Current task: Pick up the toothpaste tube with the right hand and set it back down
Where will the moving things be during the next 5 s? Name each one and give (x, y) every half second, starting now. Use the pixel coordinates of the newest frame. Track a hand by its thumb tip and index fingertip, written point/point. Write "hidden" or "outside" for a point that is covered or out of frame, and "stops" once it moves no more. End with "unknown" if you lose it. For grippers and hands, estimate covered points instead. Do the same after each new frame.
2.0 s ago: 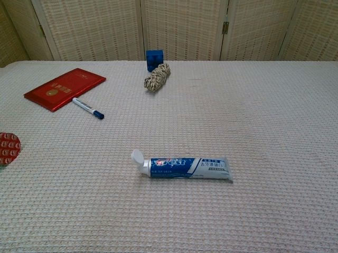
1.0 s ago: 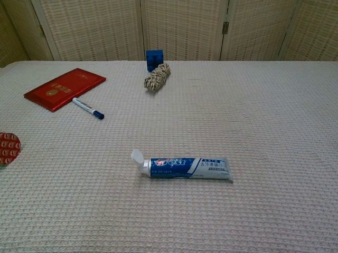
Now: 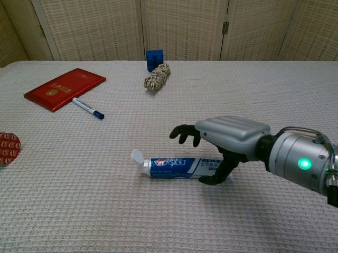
blue and white toothpaste tube: (185, 168) (185, 168) (184, 168) (183, 158) (189, 129) (194, 121) (181, 118) (176, 123) (180, 121) (179, 119) (173, 116)
left robot hand: outside outside outside outside outside (35, 100)/(72, 72) (72, 118)/(119, 91) (98, 132)/(143, 106) (90, 136)/(134, 111) (81, 138)/(124, 113) (76, 136)/(114, 110)
right robot hand: (200, 180)/(171, 137) (181, 179)/(163, 152) (176, 179)/(164, 158) (174, 166)/(166, 147) (180, 135)/(172, 116) (185, 129)/(174, 111) (172, 127)/(158, 113) (168, 132)/(154, 117) (171, 130)/(157, 115) (169, 127)/(156, 112) (165, 123)/(153, 106)

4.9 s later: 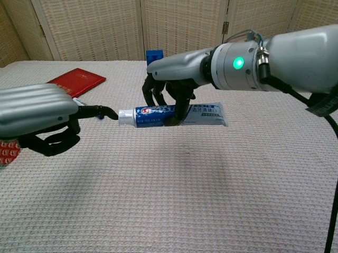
blue and white toothpaste tube: (173, 116) (175, 116) (166, 119) (136, 118) (113, 118) (101, 118) (99, 120) (99, 121) (132, 127) (156, 146) (156, 151)
left robot hand: (79, 138)/(117, 118) (65, 126)/(100, 80) (41, 62)/(83, 34) (27, 6)/(85, 4) (57, 7)/(110, 13) (91, 20)/(135, 19) (103, 26)/(141, 17) (107, 30)/(143, 17) (76, 34)/(114, 23) (46, 47)/(82, 34) (17, 53)/(40, 33)
right robot hand: (164, 123)/(152, 106) (167, 122)/(156, 103) (158, 124)/(151, 103) (128, 124)/(125, 99) (104, 123)/(105, 97) (91, 124)/(94, 96) (86, 123)/(90, 95) (83, 120)/(87, 94) (119, 131)/(117, 106) (153, 137)/(139, 114) (217, 103)/(183, 68)

